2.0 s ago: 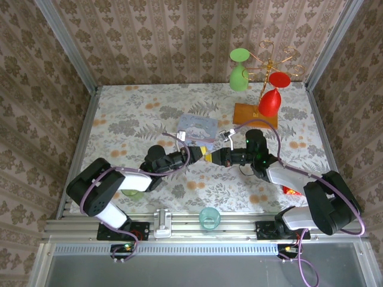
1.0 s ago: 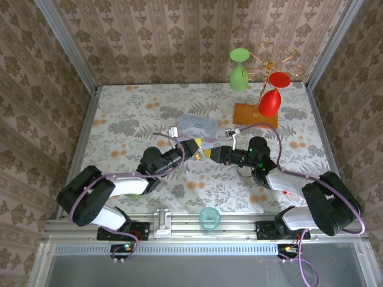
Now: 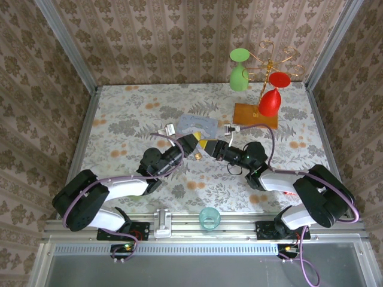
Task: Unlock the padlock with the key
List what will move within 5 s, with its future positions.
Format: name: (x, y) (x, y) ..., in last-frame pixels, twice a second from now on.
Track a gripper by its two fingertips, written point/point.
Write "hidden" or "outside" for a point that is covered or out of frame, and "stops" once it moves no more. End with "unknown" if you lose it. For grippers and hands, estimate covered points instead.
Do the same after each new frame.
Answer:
small brass padlock: (198, 156) (198, 156) (198, 156) (198, 156) hidden hidden hidden hidden (207, 153) stops
small silver key: (199, 141) (200, 142) (204, 146) (212, 158) (214, 163) (217, 166) (216, 165) (214, 162) (212, 158) (211, 156) (210, 155)
robot's left gripper: (200, 133)/(200, 133) (199, 132)/(199, 132) (188, 136)/(199, 133) (188, 157)/(200, 154) (190, 154)/(201, 152) (197, 151)/(203, 150) (200, 152)/(202, 152) (204, 151)/(204, 151) (205, 149)/(206, 149) stops
robot's right gripper: (200, 142)/(200, 141) (200, 141)/(200, 141) (205, 146)/(205, 146) (215, 162)/(215, 162) (216, 166)/(216, 166) (220, 168)/(220, 168) (220, 167)/(220, 167) (213, 165)/(213, 165) (213, 160)/(214, 160) stops

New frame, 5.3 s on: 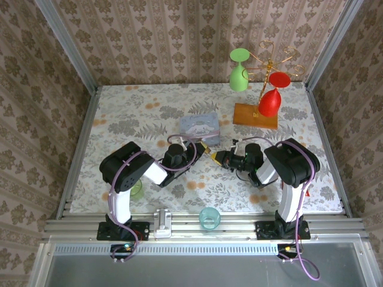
small silver key: (210, 154) (210, 151) (210, 149) (212, 149) (213, 150) (215, 150) (216, 151) (217, 152) (216, 153) (215, 152) (213, 156)
robot's right gripper: (212, 156)/(212, 156) (211, 152)/(211, 152) (212, 150)/(212, 150) (213, 151)/(213, 151) (215, 152)/(215, 152) (216, 151)/(216, 151) (216, 149)/(216, 150) (219, 150)/(220, 154) (218, 154)/(218, 154) (218, 152)/(218, 153) (215, 158)/(215, 158)

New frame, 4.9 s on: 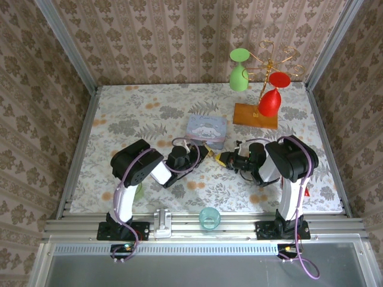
robot's right gripper: (216, 157)/(216, 157) (214, 160)/(214, 160) (212, 158)/(215, 159) (213, 161)/(217, 161) (208, 162)/(212, 162) (209, 163)/(214, 162) stops

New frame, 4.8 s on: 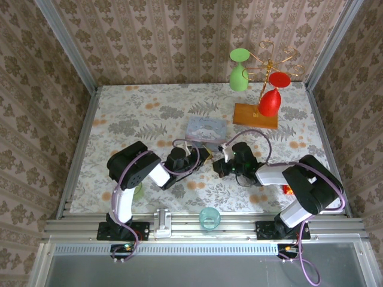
robot's left gripper: (210, 153)/(211, 152) (209, 154)/(210, 153) (207, 155)/(207, 154) (207, 155)/(208, 154) (206, 155)/(207, 153) (207, 157)/(208, 155) (206, 156)/(207, 155) (202, 155)/(204, 154) (195, 157)/(201, 154) (198, 157)/(205, 155) (203, 156)/(206, 155)

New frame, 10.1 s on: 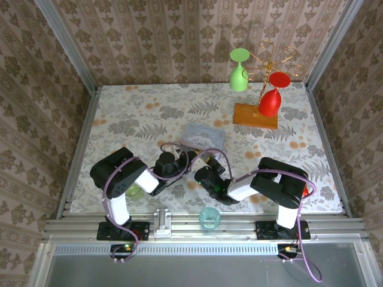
robot's left gripper: (200, 156)/(200, 155) (201, 156)/(202, 155) (201, 156)/(202, 155) (200, 155)/(200, 155) (199, 156)/(200, 155) (198, 155)/(199, 154) (198, 154)/(198, 153) (198, 153)/(198, 152) (201, 154)/(201, 153) (202, 155)/(202, 154) (190, 160)/(193, 156)
robot's right gripper: (206, 161)/(209, 158) (206, 163)/(211, 159) (205, 169)/(210, 163) (206, 163)/(210, 158) (206, 162)/(210, 158) (205, 160)/(207, 157) (203, 158)/(204, 156) (204, 156)/(205, 156) (207, 159)/(208, 158) (208, 160)/(208, 160) (211, 166)/(211, 166)

